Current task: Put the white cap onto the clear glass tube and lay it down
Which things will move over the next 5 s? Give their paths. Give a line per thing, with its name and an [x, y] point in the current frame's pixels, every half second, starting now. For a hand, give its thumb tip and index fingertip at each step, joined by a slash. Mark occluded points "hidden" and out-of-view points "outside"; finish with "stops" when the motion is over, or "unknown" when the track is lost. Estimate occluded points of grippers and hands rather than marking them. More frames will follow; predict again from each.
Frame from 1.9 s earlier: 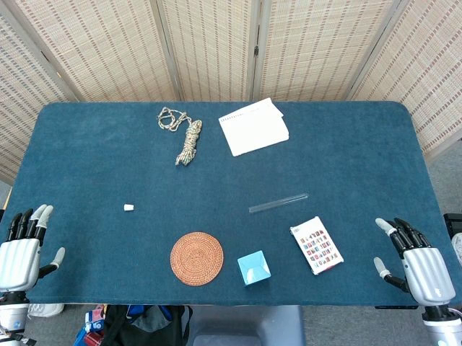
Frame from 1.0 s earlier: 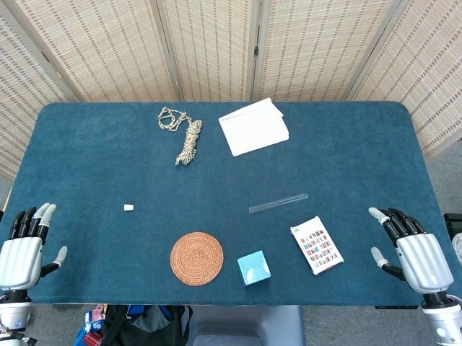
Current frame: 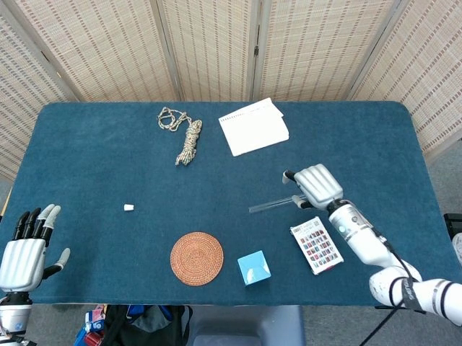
clear glass tube: [279, 203] [279, 203] [279, 203] [279, 203] [279, 204] [278, 204] [278, 199] [289, 189] [304, 184] [309, 189] [311, 192]
left robot hand: [68, 250]/[58, 208] [67, 251]/[58, 208] [67, 252]/[58, 210] [67, 253]/[57, 210] [68, 252]/[58, 210] [67, 252]/[58, 210] [73, 241]/[67, 199] [90, 219]/[90, 187] [105, 207]/[110, 190] [111, 214]/[115, 205] [116, 218]/[119, 210]
right robot hand: [294, 197]/[284, 182] [274, 208]/[265, 193] [277, 210]/[270, 198] [277, 210]/[272, 200] [277, 209]/[273, 202] [275, 208]/[272, 202] [274, 204]/[271, 197] [284, 195]/[282, 187] [299, 191]/[297, 182] [304, 195]/[302, 186] [306, 198]/[304, 188]

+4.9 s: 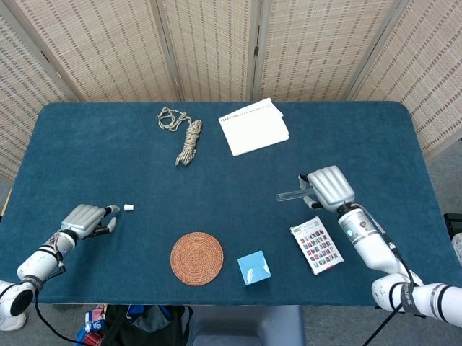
small white cap: [128, 208] [131, 208] [133, 208] [136, 206] stops
left robot hand: [115, 218]/[118, 210] [121, 217]/[124, 210] [126, 215]/[128, 209] [128, 213]/[132, 205] [125, 208]/[129, 192] [123, 208]/[132, 185] [131, 210]/[138, 191] [136, 211]/[140, 197] stops

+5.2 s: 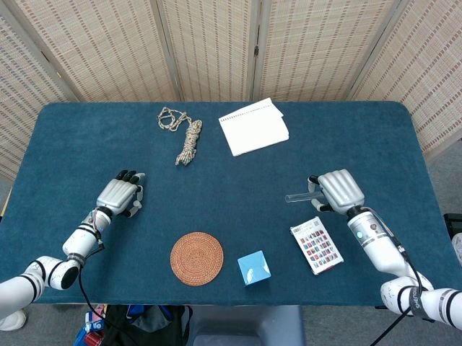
clear glass tube: [320, 195] [312, 194] [277, 194] [249, 192] [235, 188] [230, 185] [228, 185] [227, 186] [228, 186] [230, 190] [231, 192]
small white cap: [137, 204] [139, 198] [155, 187] [170, 181] [183, 184] [189, 186] [192, 187] [193, 188] [194, 191] [198, 195] [200, 195]
left robot hand: [137, 208]/[139, 200] [138, 202]/[140, 194] [153, 191]/[154, 183] [168, 185]/[168, 176] [181, 188]/[182, 179] [187, 190]/[188, 181] [189, 192]/[192, 182] [191, 192]/[193, 183] [189, 196]/[193, 178] [177, 200]/[184, 159] [161, 200]/[166, 159]
right robot hand: [313, 200]/[312, 191] [305, 200]/[303, 191] [269, 201]/[267, 191] [240, 199]/[237, 189] [224, 194]/[222, 185] [218, 191]/[217, 182] [216, 191]/[215, 183] [214, 192]/[213, 183] [216, 192]/[215, 184] [225, 195]/[224, 187] [226, 197]/[225, 189]

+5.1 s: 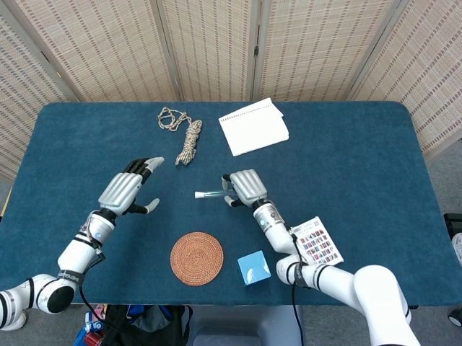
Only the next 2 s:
small white cap: [200, 195] [194, 200] [198, 208] [201, 212] [201, 213]
left robot hand: [157, 200]/[162, 159] [154, 202]/[159, 162] [152, 203]/[155, 163] [135, 201]/[137, 162] [101, 207]/[98, 167]
right robot hand: [226, 197]/[225, 190] [220, 202]/[219, 194] [221, 197]/[216, 190] [241, 182]/[236, 175] [316, 183]/[311, 181]

